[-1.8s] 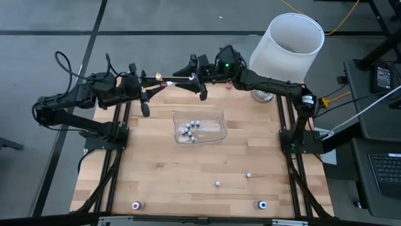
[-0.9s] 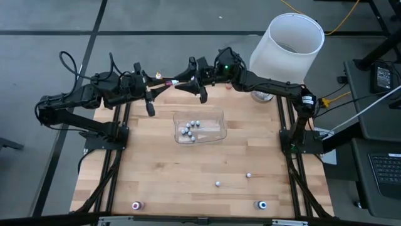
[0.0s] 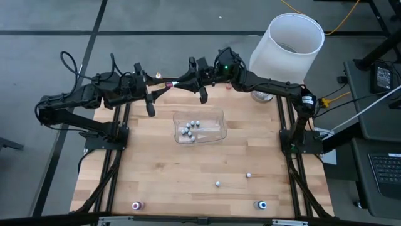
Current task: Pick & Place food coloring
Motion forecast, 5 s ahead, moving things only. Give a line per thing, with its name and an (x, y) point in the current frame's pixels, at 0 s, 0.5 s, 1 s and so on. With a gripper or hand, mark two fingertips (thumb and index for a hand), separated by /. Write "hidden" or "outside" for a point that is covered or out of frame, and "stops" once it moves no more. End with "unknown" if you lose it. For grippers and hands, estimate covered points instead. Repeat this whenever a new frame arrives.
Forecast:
small red food coloring bottle: (172, 84) (175, 88) (192, 105) (199, 120) hidden hidden hidden hidden hidden hidden hidden
robot's left gripper: (168, 80)/(170, 87) (161, 75)/(166, 87) (148, 68)/(154, 80) (148, 68)/(154, 80) (148, 68)/(154, 80) (148, 69)/(154, 81) (149, 72)/(154, 84) (151, 77)/(154, 89) (150, 78)/(153, 90) (144, 79)/(147, 91) (145, 81)/(147, 93)
robot's right gripper: (174, 85)/(173, 82) (174, 87)/(174, 85) (197, 107)/(198, 105) (201, 119)/(201, 117) (200, 128)/(201, 126) (201, 127)/(202, 125) (197, 128)/(199, 126) (197, 129)/(199, 128) (194, 130)/(196, 130) stops

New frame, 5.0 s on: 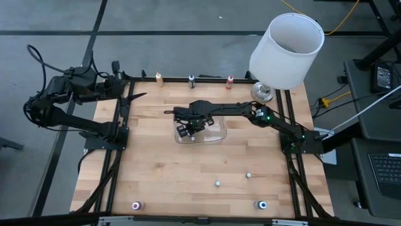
robot's right gripper: (192, 133)/(195, 132) (193, 133)/(195, 131) (193, 132)/(196, 131) (191, 133)/(197, 130) (194, 127)/(200, 123) (206, 147)/(212, 142) (228, 186)/(236, 184) (257, 175)/(266, 175) (246, 175)/(253, 175) (246, 177)/(253, 176) (248, 176)/(250, 176)

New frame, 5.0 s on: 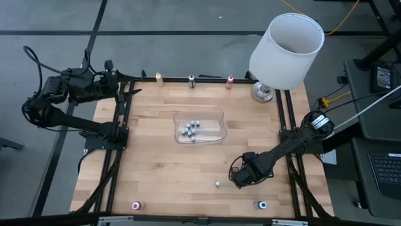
robot's left gripper: (140, 79)/(142, 89) (140, 79)/(142, 89) (140, 79)/(142, 89) (138, 79)/(141, 89) (134, 77)/(136, 88) (128, 77)/(131, 87) stops
robot's right gripper: (248, 176)/(250, 176) (236, 176)/(239, 176) (218, 156)/(220, 155) (206, 137)/(208, 136) (196, 128)/(198, 127) (200, 128)/(202, 128) (199, 129)/(201, 129) (197, 131)/(199, 130) (196, 130)/(199, 129) (197, 128)/(200, 127) (207, 138)/(210, 136)

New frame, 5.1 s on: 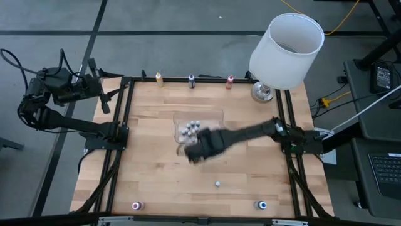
robot's right gripper: (208, 151)/(211, 149) (220, 181)/(224, 180) (216, 187)/(221, 185) (212, 189)/(222, 187) (215, 184)/(222, 182) (215, 185)/(221, 183) (216, 184)/(220, 184) (216, 186)/(219, 185) (214, 181)/(217, 179) (214, 171)/(217, 170) (216, 146)/(219, 145)

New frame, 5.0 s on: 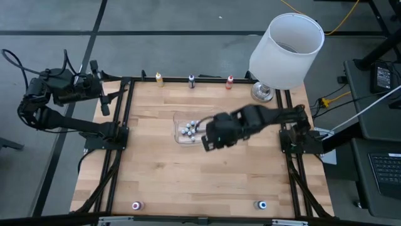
robot's left gripper: (127, 79)/(129, 90) (127, 81)/(129, 91) (127, 81)/(129, 92) (127, 81)/(129, 92) (127, 81)/(129, 92) (127, 82)/(129, 92) (127, 82)/(129, 92) (127, 82)/(129, 92) (127, 82)/(129, 92) (135, 74)/(140, 83) (147, 57)/(153, 64)
robot's right gripper: (216, 146)/(219, 145) (212, 120)/(215, 119) (202, 124)/(204, 123) (197, 138)/(200, 137) (196, 136)/(199, 134) (196, 137)/(198, 135) (196, 138)/(199, 135) (195, 135)/(201, 131) (209, 113)/(215, 108) (241, 76)/(248, 69) (268, 69)/(272, 61)

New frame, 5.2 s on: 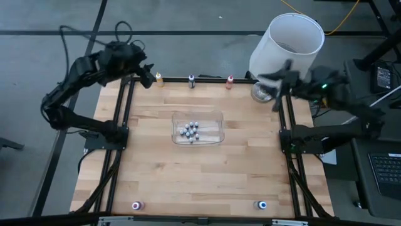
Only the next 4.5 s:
yellow food coloring bottle: (160, 80) (160, 80) (160, 80) (160, 80) (160, 80) (161, 78) (165, 78) (179, 89) (200, 107) (203, 114)
human hand: outside outside (126, 220)/(127, 210) (133, 215)/(133, 204) (137, 212)/(137, 203) (137, 215)/(138, 206) (137, 220)/(138, 212) outside outside outside
robot's left gripper: (147, 57)/(153, 64) (151, 58)/(155, 65) (155, 67)/(159, 73) (156, 71)/(160, 77) (157, 75)/(162, 81) (158, 77)/(161, 81) (165, 72)/(167, 76) (174, 89)/(176, 94) (199, 103)/(200, 109) (204, 113)/(203, 118)
robot's right gripper: (255, 83)/(258, 76) (242, 104)/(241, 98) (251, 93)/(251, 86) (252, 89)/(253, 82) (252, 89)/(253, 82) (252, 89)/(253, 82) (251, 90)/(252, 84) (250, 91)/(252, 84) (249, 104)/(248, 97) (248, 105)/(248, 98)

